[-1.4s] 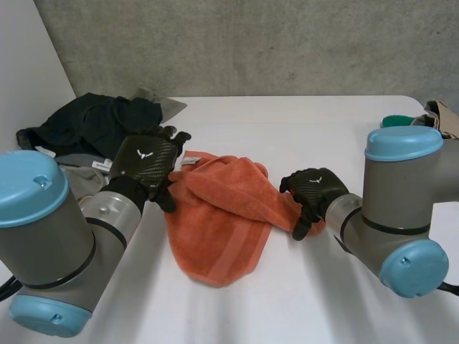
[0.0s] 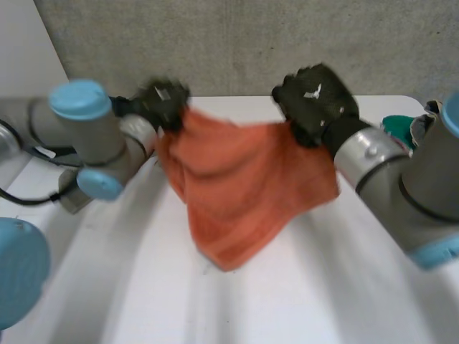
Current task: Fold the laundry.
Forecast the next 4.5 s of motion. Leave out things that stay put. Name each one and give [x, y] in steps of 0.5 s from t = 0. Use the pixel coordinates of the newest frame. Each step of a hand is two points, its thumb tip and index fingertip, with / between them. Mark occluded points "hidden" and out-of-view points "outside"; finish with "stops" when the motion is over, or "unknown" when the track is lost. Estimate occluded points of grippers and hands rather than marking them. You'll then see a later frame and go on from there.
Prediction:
orange towel: [242, 178] [240, 140] [237, 176] [224, 156] [211, 136] [227, 112] [229, 126] [221, 155] [218, 165] [215, 176]
left robot hand: [176, 129]/[185, 104] [143, 172]/[151, 149] [118, 208]/[125, 178] [81, 153]/[84, 123] [45, 98]/[43, 68] [66, 57]/[64, 33] [91, 112]/[93, 90] [102, 192]/[108, 167] [99, 215]/[108, 190] [97, 239]/[108, 213]
right robot hand: [300, 140]/[278, 102] [313, 120]/[292, 80] [338, 214]/[314, 156] [384, 153]/[369, 111] [431, 91]/[424, 66] [414, 50]/[411, 30] [378, 103]/[370, 80] [356, 176]/[341, 148] [355, 190]/[339, 161] [354, 204]/[337, 174]

